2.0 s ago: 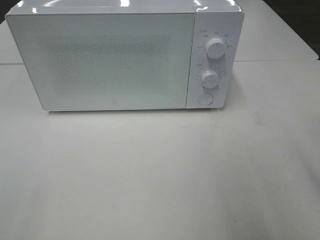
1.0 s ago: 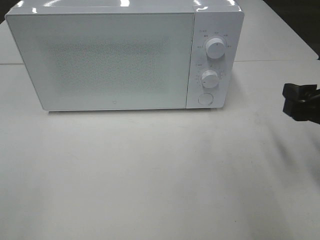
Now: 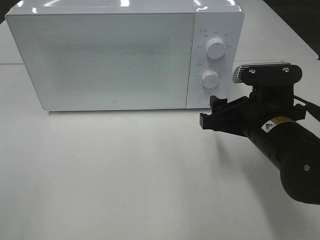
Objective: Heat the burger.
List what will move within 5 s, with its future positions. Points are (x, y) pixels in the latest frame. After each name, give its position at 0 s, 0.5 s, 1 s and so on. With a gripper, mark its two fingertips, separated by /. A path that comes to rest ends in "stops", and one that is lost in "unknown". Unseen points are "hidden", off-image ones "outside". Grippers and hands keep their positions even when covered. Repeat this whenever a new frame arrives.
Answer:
white microwave door: (107, 62) (107, 62) (107, 62) (107, 62) (107, 62) (107, 62) (107, 62) (107, 62) (102, 72) (96, 84) (75, 101)
right gripper: (224, 102)/(228, 102) (223, 100)/(227, 101) (225, 99)/(227, 102) (224, 99)/(225, 103) (216, 98)/(217, 102) (208, 98)/(208, 101) (205, 97)/(206, 101) stops

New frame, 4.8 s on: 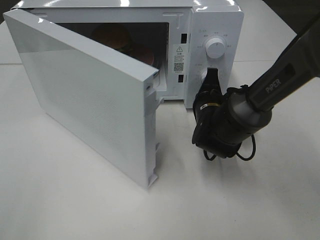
white microwave door: (86, 94) (60, 112) (44, 122) stops
right gripper: (203, 97)/(203, 100) (204, 97)/(204, 100) (203, 99)/(204, 103) (204, 104)/(205, 108) (206, 108)/(208, 111) (209, 112)/(211, 114) (204, 112)/(207, 114) (195, 110)/(198, 112) (185, 107)/(189, 109) (164, 99)/(168, 101) (145, 89)/(148, 97)

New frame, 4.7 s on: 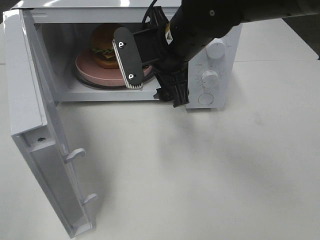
pink plate: (115, 64) (115, 64) (115, 64) (115, 64) (120, 64) (119, 66) (117, 72) (118, 79) (129, 86) (152, 93) (191, 100)
burger: (111, 46) (111, 46) (111, 46) (111, 46) (116, 44) (116, 46) (113, 51) (114, 57) (122, 62) (146, 65) (181, 68)
right gripper: (154, 95)/(158, 97) (139, 85)/(142, 96) (123, 76)/(126, 95) (126, 75)/(128, 93) (128, 80)/(129, 86) (126, 82)/(127, 87) (127, 89)/(127, 93) (133, 97)/(133, 102) (149, 105)/(149, 111) (176, 116)/(176, 122) (214, 128)/(215, 137)

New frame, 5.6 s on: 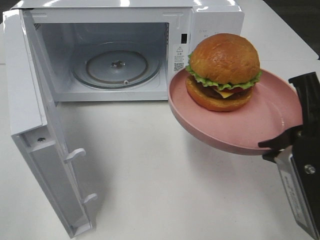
pink plate: (238, 109) (279, 114) (318, 115) hidden hidden hidden (318, 171) stops
burger: (223, 73) (272, 81) (319, 88) hidden hidden hidden hidden hidden hidden hidden hidden
right gripper: (258, 144)/(262, 156) outside outside outside outside (314, 163)/(315, 171) (296, 182)/(290, 195) (295, 175)/(276, 188) (296, 167)/(276, 184) (319, 167)/(306, 186) outside

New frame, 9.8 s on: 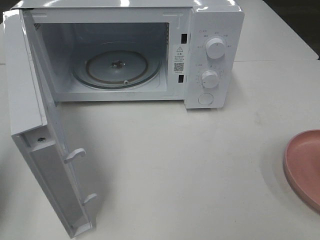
white microwave door: (44, 122) (44, 122) (62, 114) (100, 80) (107, 65) (107, 64) stops
left gripper: outside outside (28, 83)/(31, 88) (68, 73)/(71, 78) (107, 60)/(110, 64) (135, 50)/(139, 53) (158, 41)/(163, 43) (154, 40)/(159, 42) (150, 52)/(156, 55) (128, 74)/(137, 78) (81, 70)/(90, 74)

